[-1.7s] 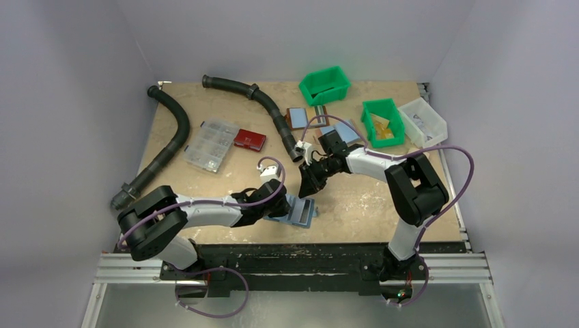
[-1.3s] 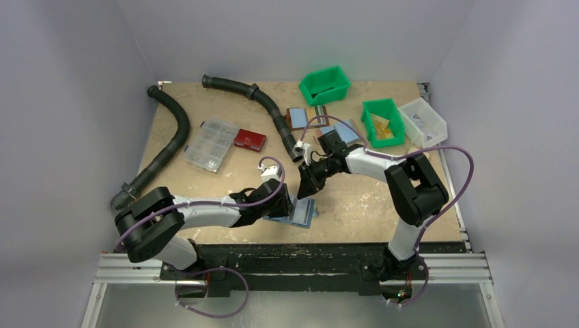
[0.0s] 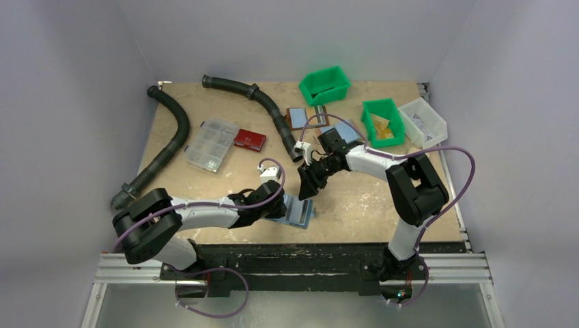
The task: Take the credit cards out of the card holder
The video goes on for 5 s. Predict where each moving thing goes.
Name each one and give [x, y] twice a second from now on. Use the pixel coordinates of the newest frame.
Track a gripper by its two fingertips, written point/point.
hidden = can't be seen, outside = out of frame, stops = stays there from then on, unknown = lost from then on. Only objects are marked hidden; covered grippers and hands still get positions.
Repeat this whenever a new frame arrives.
blue card holder: [289, 211] [289, 211] [289, 211] [286, 215] [283, 219] [282, 220] [284, 221] [284, 221] [283, 219] [283, 208] [285, 198]
silver credit card: [299, 212] [298, 213] [298, 213] [295, 216] [292, 218] [287, 218] [284, 217] [283, 216] [281, 214] [282, 206] [285, 198]
black credit card: hidden hidden hidden [296, 219] [295, 220] [293, 221] [294, 222] [295, 222] [293, 220] [294, 211] [298, 201]
robot's left gripper: [286, 209]/[286, 209] [286, 208]/[286, 208] [286, 208]/[286, 208] [282, 208]/[291, 208] [280, 212]/[297, 214] [284, 211]/[294, 213] [278, 212]/[283, 212] [277, 208]/[283, 209] [280, 211]/[280, 211] [278, 203]/[278, 203] [282, 192]/[282, 192]
robot's right gripper: [298, 199]/[302, 194] [298, 198]/[302, 193] [297, 203]/[300, 199] [295, 204]/[297, 202] [292, 206]/[294, 205] [289, 206]/[290, 205] [289, 207]/[291, 206] [292, 207]/[293, 201] [293, 208]/[294, 202] [297, 208]/[296, 198] [296, 203]/[294, 194]

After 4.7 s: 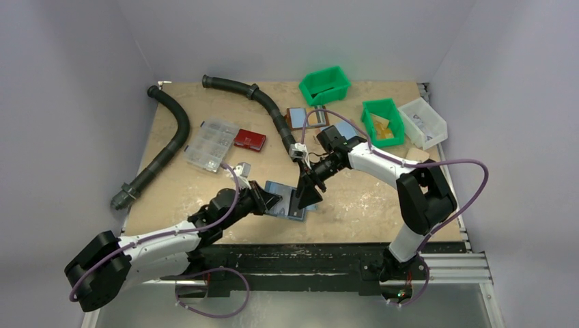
blue card holder: [285, 201] [286, 196] [287, 191] [287, 189] [287, 189] [286, 188] [289, 187] [290, 187] [292, 187] stops
silver credit card: [285, 201] [286, 196] [287, 191] [287, 189] [287, 189] [286, 188] [289, 187] stops
black credit card: [297, 204] [298, 198] [300, 192] [300, 190] [300, 190] [300, 189] [304, 188] [305, 188] stops
robot's left gripper: [281, 197]/[281, 197] [282, 190]/[282, 190] [284, 188]/[284, 188] [285, 187]/[285, 187] [285, 187]/[285, 187] [284, 185]/[284, 185] [286, 185]/[286, 185] stops
robot's right gripper: [298, 207]/[295, 197] [295, 197]/[294, 189] [295, 193]/[293, 187] [296, 194]/[294, 188] [296, 193]/[294, 188] [297, 192]/[294, 187] stops

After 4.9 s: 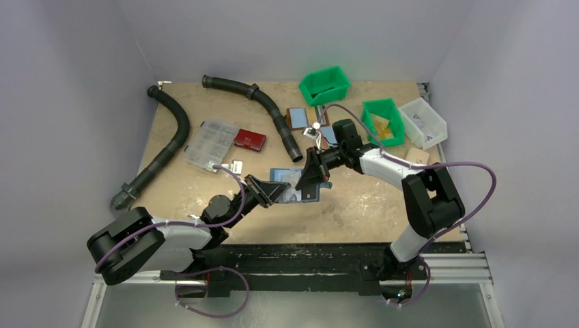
blue card holder: [295, 186] [292, 186] [274, 188] [271, 196] stops
silver credit card: [292, 187] [292, 187] [295, 188] [305, 183] [329, 150] [349, 120] [386, 111] [420, 112] [427, 117] [425, 120] [423, 122]
black credit card: [309, 188] [308, 188] [284, 194] [282, 197] stops
robot's left gripper: [289, 184]/[289, 184] [285, 184]/[286, 184] [278, 187]/[278, 187] [269, 191]/[269, 191] [263, 195]/[263, 195] [254, 198]/[263, 195] [247, 188]/[263, 185] [247, 186]/[264, 183] stops
robot's right gripper: [296, 188]/[296, 188] [297, 188]/[297, 188] [299, 190]/[299, 190] [308, 184]/[308, 184] [332, 154]/[332, 154] [352, 120]/[352, 120] [387, 113]/[387, 113] [420, 109]/[420, 109] [434, 105]/[434, 105] [424, 106]/[424, 106] [420, 111]/[428, 111]

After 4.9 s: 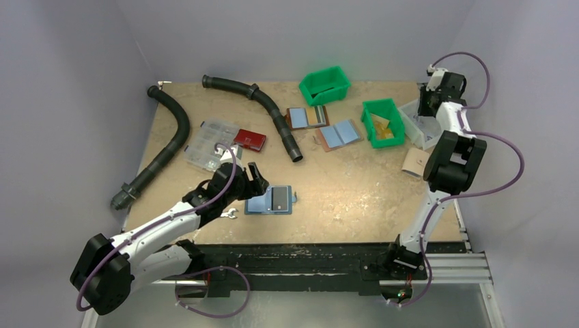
robot's left gripper: [252, 186]/[267, 183] [252, 185]/[268, 181] [262, 185]/[280, 183] [265, 184]/[281, 182] [260, 184]/[278, 180] [260, 190]/[278, 187] [259, 196]/[277, 193] [263, 192]/[281, 191] [282, 190]/[298, 192] [291, 194]/[300, 193] [299, 196]/[299, 196]
robot's right gripper: [420, 110]/[424, 110] [427, 110]/[437, 110] [407, 112]/[416, 109] [383, 130]/[391, 123] [369, 149]/[376, 136] [366, 153]/[374, 139] [366, 155]/[373, 140] [365, 157]/[373, 143] [358, 161]/[365, 148] stops

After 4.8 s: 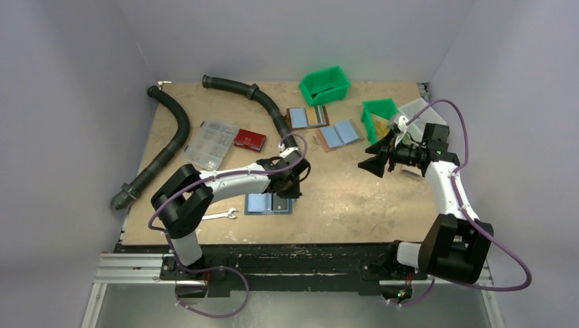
blue card holder: [269, 200] [281, 198] [293, 196] [299, 195] stops
black credit card: [280, 199] [292, 197] [304, 194] [309, 193] stops
robot's left gripper: [296, 197]/[298, 196] [318, 187]/[318, 187] [314, 178]/[329, 179] [281, 179]/[298, 178] [271, 162]/[289, 161] [269, 177]/[285, 175] [275, 177]/[291, 178] [277, 180]/[293, 181] [284, 192]/[297, 192] [294, 185]/[298, 185] [295, 189]/[299, 189]
robot's right gripper: [358, 164]/[365, 151] [359, 167]/[364, 154] [357, 164]/[363, 153] [337, 171]/[341, 161] [328, 177]/[332, 168] [330, 176]/[334, 165] [331, 177]/[334, 165] [331, 178]/[334, 166] [320, 180]/[322, 173] [314, 184]/[315, 182] [314, 184]/[315, 183]

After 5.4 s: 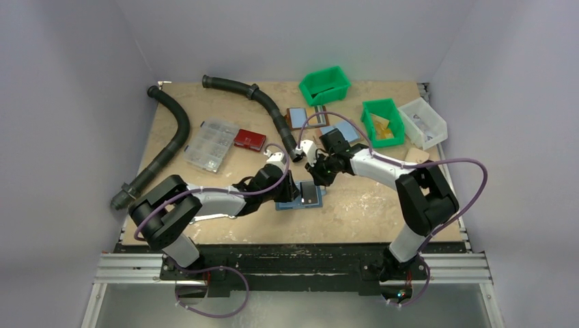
black credit card: [309, 193] [309, 193] [309, 193] [307, 193] [304, 193] [302, 194] [302, 194] [302, 195] stops
robot's right gripper: [315, 184]/[315, 184] [315, 186]/[315, 185] [314, 187]/[314, 187] [311, 188]/[311, 187] [307, 189]/[308, 188] stops

